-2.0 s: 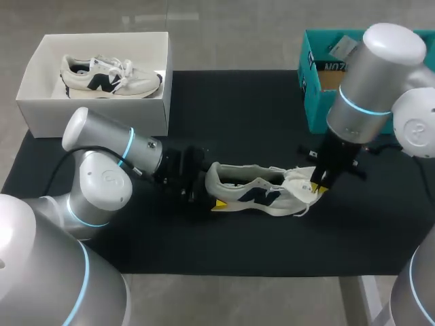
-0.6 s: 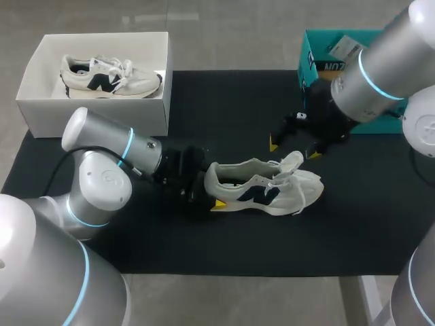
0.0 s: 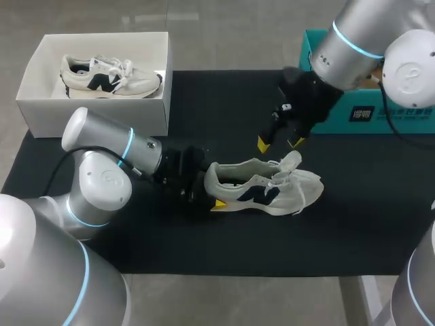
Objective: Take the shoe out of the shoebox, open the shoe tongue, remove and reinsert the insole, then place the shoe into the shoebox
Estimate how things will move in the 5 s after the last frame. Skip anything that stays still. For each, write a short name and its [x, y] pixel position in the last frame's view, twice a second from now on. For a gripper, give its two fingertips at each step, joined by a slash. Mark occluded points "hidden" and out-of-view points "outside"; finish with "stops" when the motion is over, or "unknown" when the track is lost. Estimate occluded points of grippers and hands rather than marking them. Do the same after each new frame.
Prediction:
right gripper: [262, 153]/[292, 147] [260, 147]/[288, 134] [260, 149]/[276, 127] [260, 150]/[269, 129] [258, 150]/[264, 135] [257, 153]/[260, 144] [253, 165]/[256, 157] [249, 178]/[252, 170] [248, 188]/[251, 179] [255, 189]/[257, 181] [250, 189]/[253, 181]

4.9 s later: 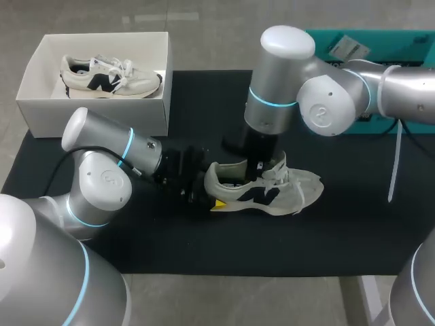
black insole with white logo: [262, 191] [262, 191] [262, 190] [263, 189] [264, 188] [265, 187] [266, 185] [264, 179] [260, 177] stops
right gripper: [250, 189]/[253, 181] [249, 189]/[252, 183] [249, 188]/[251, 183] [248, 184]/[250, 180] [248, 181]/[249, 177] [250, 178]/[251, 175] [257, 178]/[258, 175] [251, 168]/[254, 164] [245, 163]/[248, 157] [240, 158]/[243, 151] [240, 160]/[242, 151]

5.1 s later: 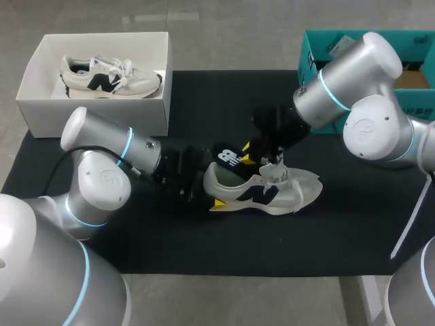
black insole with white logo: [258, 177] [253, 167] [248, 159] [244, 151] [242, 145] [240, 138] [236, 130] [230, 119] [221, 101] [224, 94] [237, 98]
right gripper: [240, 160]/[242, 151] [234, 149]/[238, 143] [233, 139]/[237, 134] [233, 130]/[237, 125] [232, 123]/[237, 118] [231, 115]/[236, 110] [229, 107]/[234, 102] [226, 98]/[231, 92] [223, 79]/[227, 74] [230, 70]/[233, 66] [242, 71]/[245, 69]

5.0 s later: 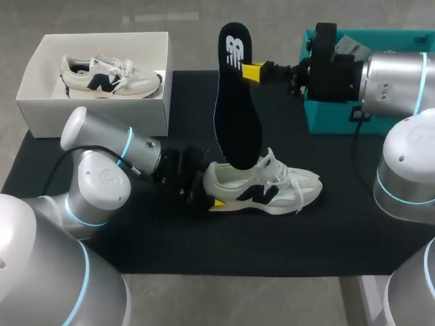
black insole with white logo: [237, 98] [241, 101] [252, 109] [268, 120] [281, 129] [289, 136] [296, 141] stops
right gripper: [242, 71]/[245, 69] [246, 75]/[249, 72] [256, 81]/[259, 79] [269, 89]/[272, 86] [281, 96]/[284, 94] [291, 103]/[293, 100] [299, 108]/[301, 105] stops

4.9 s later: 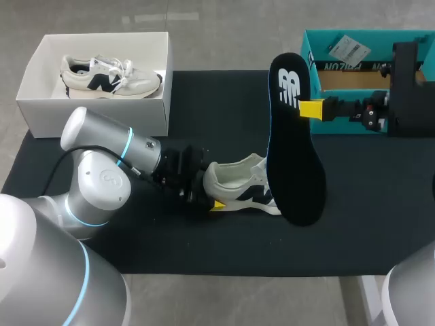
left gripper: [226, 206]/[226, 173] [220, 206]/[220, 172] [220, 197]/[217, 164] [220, 190]/[220, 161] [221, 190]/[220, 161] [221, 189]/[220, 160] [223, 190]/[222, 161] [225, 190]/[223, 162] [225, 190]/[224, 162] [230, 184]/[229, 156] [237, 177]/[235, 149]

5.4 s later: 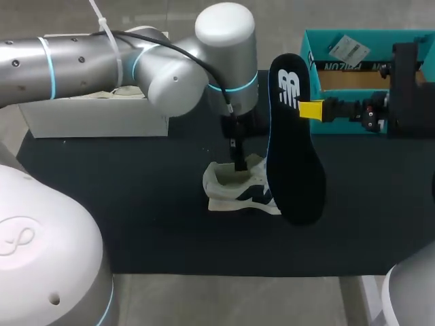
white sneaker with navy logo: [262, 186] [262, 186] [262, 186] [262, 185] [261, 185] [260, 185] [258, 183] [248, 172] [240, 166] [237, 166] [236, 162]
left gripper: [242, 170]/[240, 143] [250, 173]/[248, 145] [243, 170]/[241, 144] [251, 176]/[250, 154] [253, 178]/[253, 164] [252, 177]/[254, 171] [252, 170]/[255, 166] [248, 153]/[253, 150] [244, 146]/[249, 144] [243, 148]/[248, 148] [244, 148]/[249, 149]

